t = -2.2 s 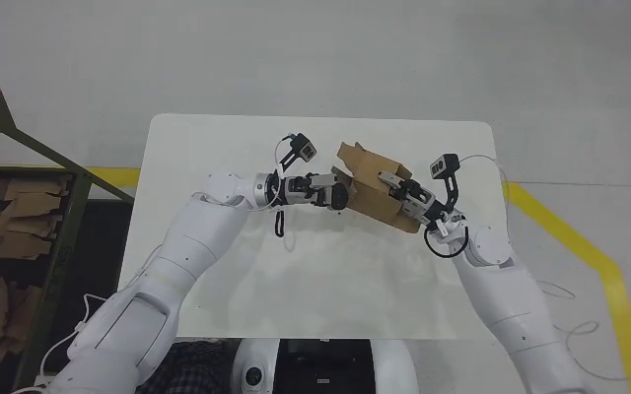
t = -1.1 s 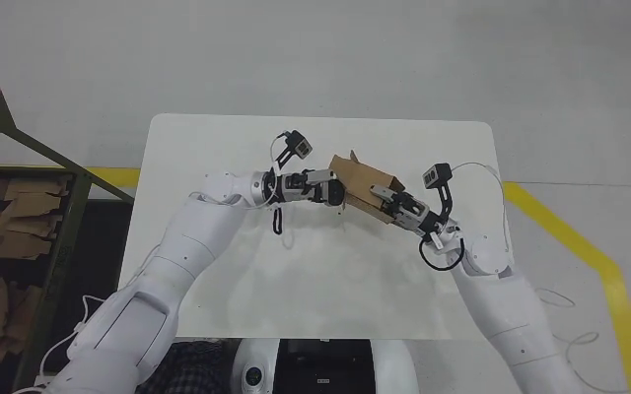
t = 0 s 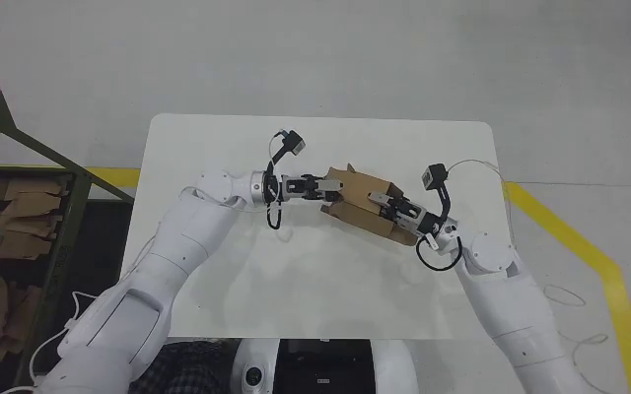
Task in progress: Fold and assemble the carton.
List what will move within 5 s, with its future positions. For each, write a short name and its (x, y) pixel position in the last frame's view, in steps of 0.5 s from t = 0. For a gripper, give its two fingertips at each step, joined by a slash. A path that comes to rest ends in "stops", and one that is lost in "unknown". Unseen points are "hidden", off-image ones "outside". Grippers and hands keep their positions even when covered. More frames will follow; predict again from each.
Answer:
robot's left gripper: (340, 188)/(341, 185) (340, 185)/(340, 185) (333, 183)/(332, 179) (335, 184)/(336, 181) (341, 186)/(342, 185) (342, 186)/(343, 186) (342, 187)/(342, 187) (342, 188)/(343, 188) (339, 184)/(337, 180) (346, 181)/(333, 174) (353, 189)/(341, 182)

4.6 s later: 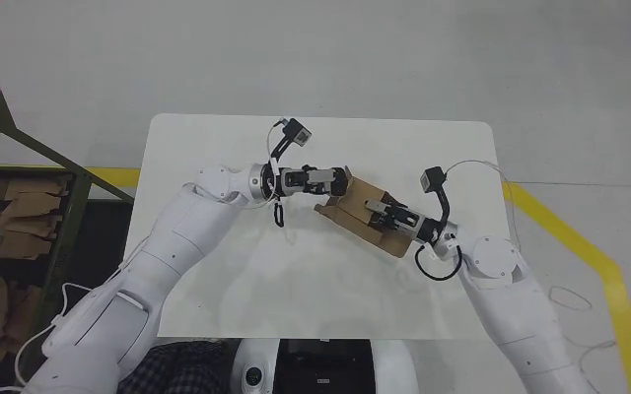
brown cardboard carton: (362, 210) (362, 210) (367, 208) (372, 201) (378, 192) (380, 187) (379, 181) (377, 177) (378, 180) (381, 184) (381, 195)
robot's left gripper: (347, 182)/(333, 175) (353, 187)/(341, 180) (338, 174)/(323, 165) (342, 186)/(329, 174) (347, 191)/(334, 180) (347, 190)/(334, 179) (351, 193)/(337, 181) (351, 188)/(338, 174) (348, 184)/(334, 171) (338, 177)/(322, 164) (322, 166)/(307, 154)
robot's right gripper: (365, 202)/(365, 202) (365, 201)/(365, 201) (372, 200)/(371, 200) (381, 190)/(381, 190) (380, 182)/(380, 182) (386, 174)/(386, 174) (385, 171)/(385, 171) (379, 174)/(379, 174) (374, 183)/(374, 184) (385, 177)/(384, 178) (388, 191)/(388, 191)

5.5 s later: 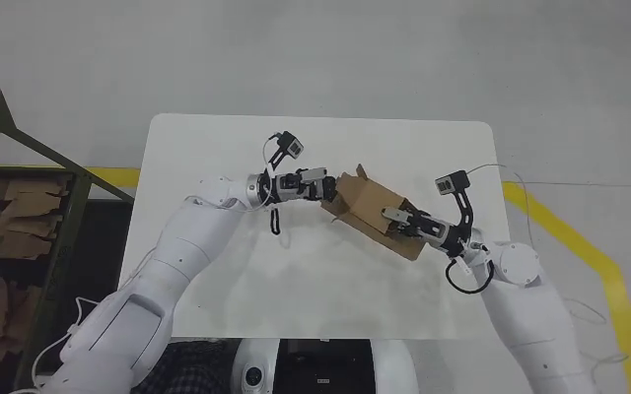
brown cardboard carton: (374, 212) (374, 213) (375, 214) (376, 215) (378, 212) (390, 200) (387, 193) (375, 201) (366, 213) (369, 214) (366, 221)
robot's left gripper: (338, 189)/(324, 172) (341, 205)/(326, 184) (344, 207)/(327, 185) (349, 208)/(333, 186) (348, 203)/(330, 180) (341, 200)/(319, 177) (343, 200)/(323, 179) (342, 193)/(322, 173) (343, 195)/(324, 175) (340, 192)/(321, 173) (331, 176)/(307, 157)
robot's right gripper: (382, 210)/(382, 210) (381, 211)/(381, 211) (380, 212)/(379, 212) (379, 214)/(378, 214) (381, 213)/(381, 213) (398, 197)/(397, 197) (393, 183)/(393, 183) (373, 203)/(373, 203) (366, 212)/(366, 212) (368, 211)/(368, 211) (367, 231)/(367, 231)

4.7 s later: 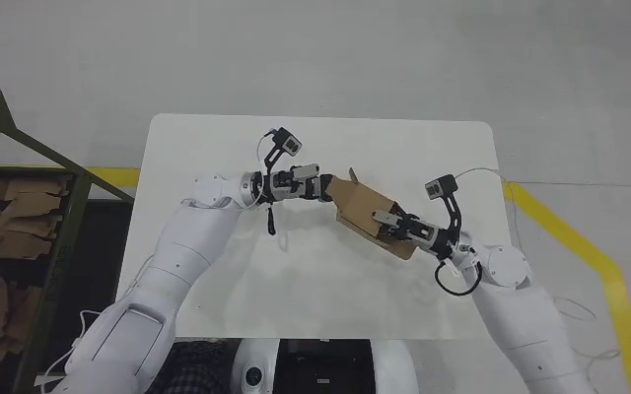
brown cardboard carton: (372, 214) (363, 225) (359, 231) (369, 219) (369, 219) (372, 219) (376, 219) (379, 219) (379, 223) (383, 228) (385, 230)
robot's left gripper: (337, 188)/(316, 169) (333, 177)/(310, 158) (339, 184)/(317, 163) (342, 192)/(317, 169) (348, 196)/(325, 172) (339, 184)/(318, 163) (332, 192)/(330, 184) (339, 196)/(339, 195) (337, 198)/(341, 197) (336, 201)/(340, 197) (339, 204)/(342, 200)
robot's right gripper: (373, 213)/(372, 213) (362, 239)/(362, 239) (363, 227)/(363, 227) (371, 215)/(371, 215) (370, 216)/(370, 216) (380, 211)/(379, 212) (380, 214)/(380, 214) (380, 214)/(380, 214) (378, 220)/(378, 220) (381, 224)/(381, 224) (384, 224)/(384, 224)

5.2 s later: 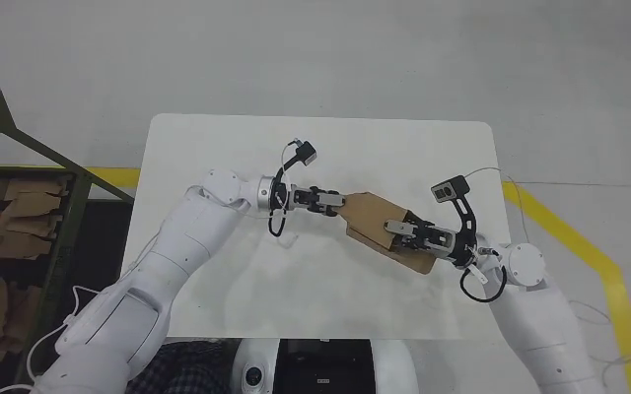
brown cardboard carton: (385, 230) (384, 230) (380, 230) (377, 230) (376, 235) (377, 243) (378, 251) (380, 245) (379, 240) stops
robot's left gripper: (339, 205)/(343, 201) (343, 207)/(345, 203) (348, 213)/(351, 210) (351, 215)/(354, 213) (352, 216)/(355, 214) (346, 206)/(347, 203) (342, 210)/(341, 210) (342, 219)/(343, 225) (344, 185)/(335, 209) (340, 170)/(332, 212) (340, 170)/(333, 212)
robot's right gripper: (384, 224)/(384, 224) (386, 224)/(386, 224) (379, 225)/(379, 225) (377, 224)/(377, 224) (377, 224)/(376, 225) (379, 227)/(379, 228) (378, 250)/(378, 250) (381, 236)/(381, 236) (379, 237)/(379, 238) (383, 231)/(383, 231) (383, 230)/(382, 231)

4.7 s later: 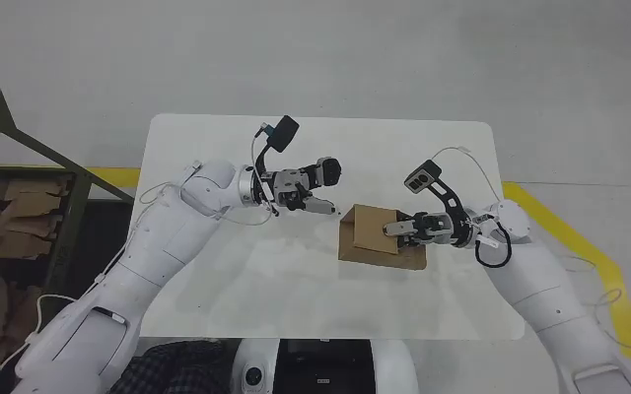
brown cardboard carton: (380, 236) (379, 237) (378, 237) (378, 236) (376, 236) (379, 231) (384, 220) (385, 218) (383, 217) (378, 220) (373, 226)
robot's left gripper: (340, 170)/(332, 212) (340, 175)/(338, 218) (346, 183)/(349, 218) (348, 192)/(350, 230) (352, 196)/(355, 234) (342, 183)/(340, 223) (349, 175)/(345, 230) (347, 171)/(348, 237) (340, 175)/(337, 241) (339, 175)/(339, 240) (345, 186)/(342, 250)
robot's right gripper: (383, 230)/(383, 231) (382, 230)/(382, 230) (381, 231)/(381, 231) (383, 228)/(382, 228) (382, 227)/(381, 227) (384, 224)/(384, 224) (386, 207)/(385, 207) (385, 207)/(384, 207) (381, 205)/(381, 206) (372, 207)/(371, 208) (363, 218)/(362, 219)

